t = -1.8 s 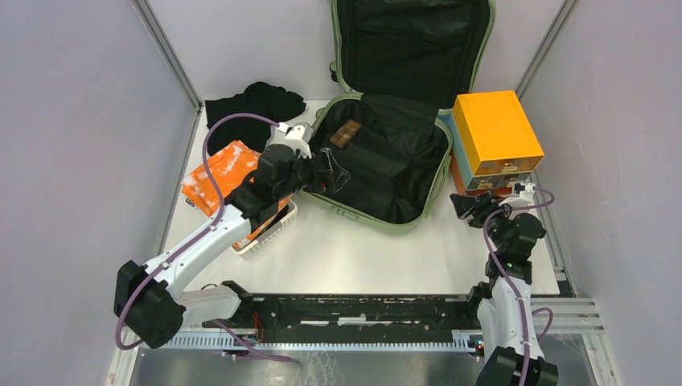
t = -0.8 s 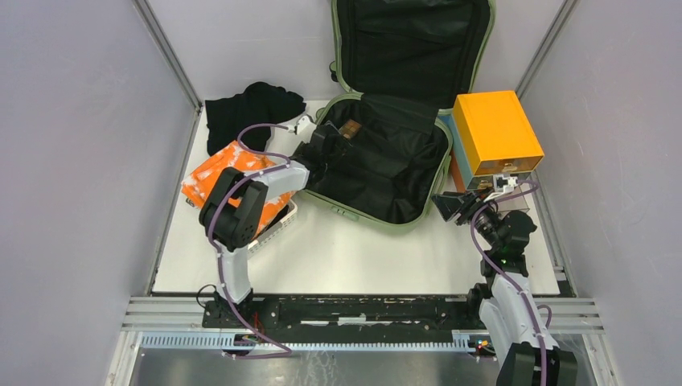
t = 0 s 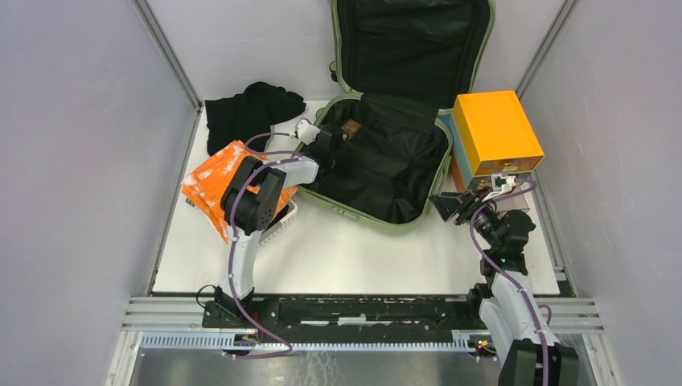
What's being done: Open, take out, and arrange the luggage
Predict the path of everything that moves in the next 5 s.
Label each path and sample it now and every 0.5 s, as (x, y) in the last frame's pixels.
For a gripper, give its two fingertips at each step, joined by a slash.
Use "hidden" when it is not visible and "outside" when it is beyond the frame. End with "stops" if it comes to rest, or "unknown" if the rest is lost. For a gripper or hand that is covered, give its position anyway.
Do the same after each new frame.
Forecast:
brown makeup palette: (345, 133) (347, 131) (347, 130) (347, 130) (347, 130) (344, 121) (351, 125) (361, 155) (361, 186) (360, 198) (360, 200)
robot's left gripper: (335, 147)/(341, 139) (339, 140)/(342, 135) (342, 135)/(344, 132) (344, 134)/(346, 129) (345, 133)/(345, 131) (340, 127)/(340, 125) (344, 129)/(345, 128) (346, 159)/(347, 160) (344, 189)/(344, 191) (344, 196)/(344, 197) (342, 191)/(343, 198)
robot's right gripper: (429, 196)/(440, 193) (429, 196)/(440, 193) (429, 196)/(440, 193) (429, 196)/(440, 193) (429, 196)/(440, 193) (428, 197)/(439, 194) (423, 196)/(433, 190) (404, 187)/(414, 171) (379, 196)/(386, 177) (369, 206)/(372, 190) (369, 203)/(369, 201)

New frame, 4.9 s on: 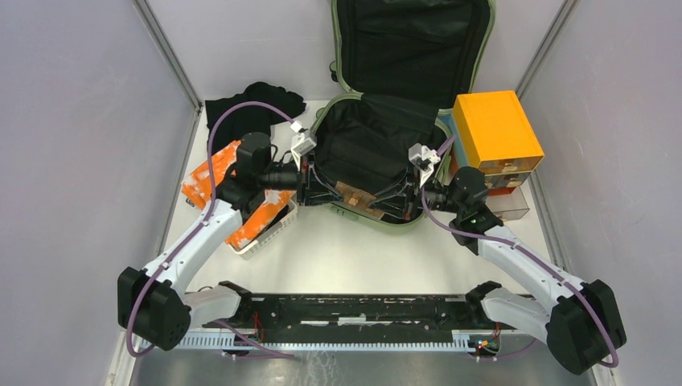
brown makeup palette: (359, 200) (364, 197) (398, 203) (434, 209) (467, 214) (475, 212) (482, 209) (484, 207) (487, 205) stops
robot's left gripper: (343, 192)/(344, 198) (315, 167)/(331, 188) (283, 177)/(309, 190) (279, 178)/(305, 191) stops
robot's right gripper: (368, 203)/(369, 201) (374, 201)/(375, 199) (425, 176)/(427, 176) (455, 199)/(457, 200) (469, 219)/(470, 221) (481, 210)/(482, 212) (485, 210)/(486, 212) (493, 206)/(493, 208) (485, 197)/(485, 207) (484, 187)/(485, 202) (479, 193)/(480, 206)

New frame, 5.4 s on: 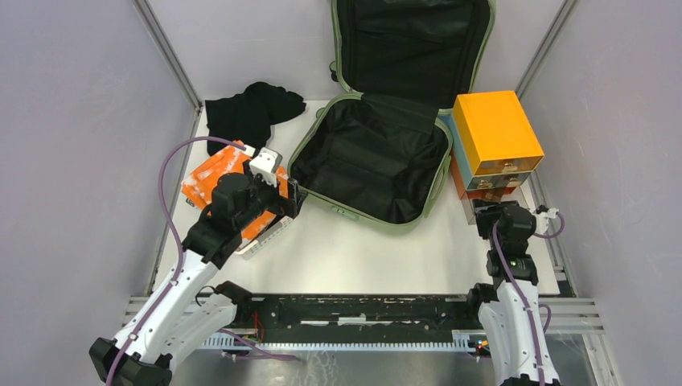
robot's right gripper: (475, 200)/(477, 210) (483, 216)/(483, 216) (487, 236)/(487, 236) (501, 234)/(501, 234) (494, 219)/(495, 220) (492, 200)/(495, 206) (491, 193)/(495, 202) (494, 193)/(498, 202) (486, 218)/(487, 223) (490, 203)/(492, 208) (491, 200)/(494, 206)

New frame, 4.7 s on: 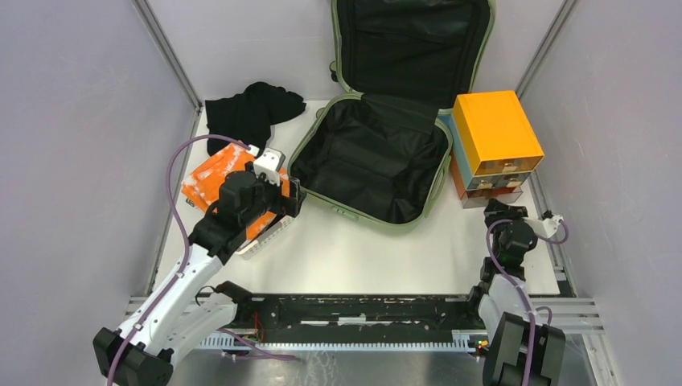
robot's left gripper: (277, 182)/(305, 192) (273, 179)/(301, 190) (272, 179)/(300, 189) (272, 179)/(300, 189) (271, 179)/(299, 189) (277, 182)/(305, 190) (277, 157)/(301, 164) (238, 157)/(261, 164) (245, 164)/(268, 172) (256, 165)/(276, 179) (250, 164)/(274, 178)
robot's right gripper: (492, 199)/(495, 204) (488, 204)/(492, 210) (482, 223)/(483, 224) (490, 198)/(490, 198) (488, 194)/(489, 195) (461, 192)/(477, 202) (440, 132)/(470, 123) (431, 139)/(463, 123) (437, 140)/(470, 124) (432, 145)/(464, 123) (443, 143)/(478, 127)

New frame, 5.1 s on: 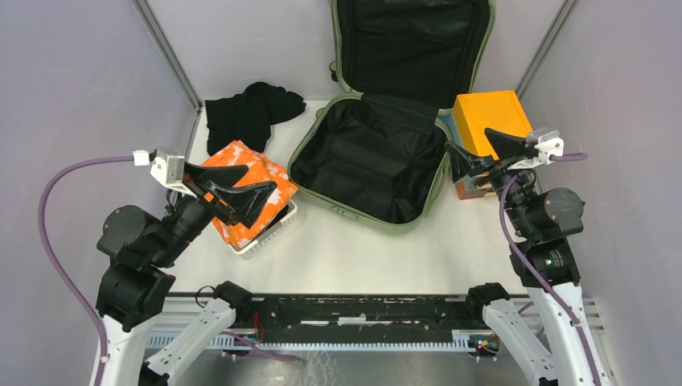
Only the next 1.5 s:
robot's right gripper: (448, 139)/(484, 127) (457, 135)/(493, 128) (464, 135)/(501, 132) (464, 135)/(503, 132)

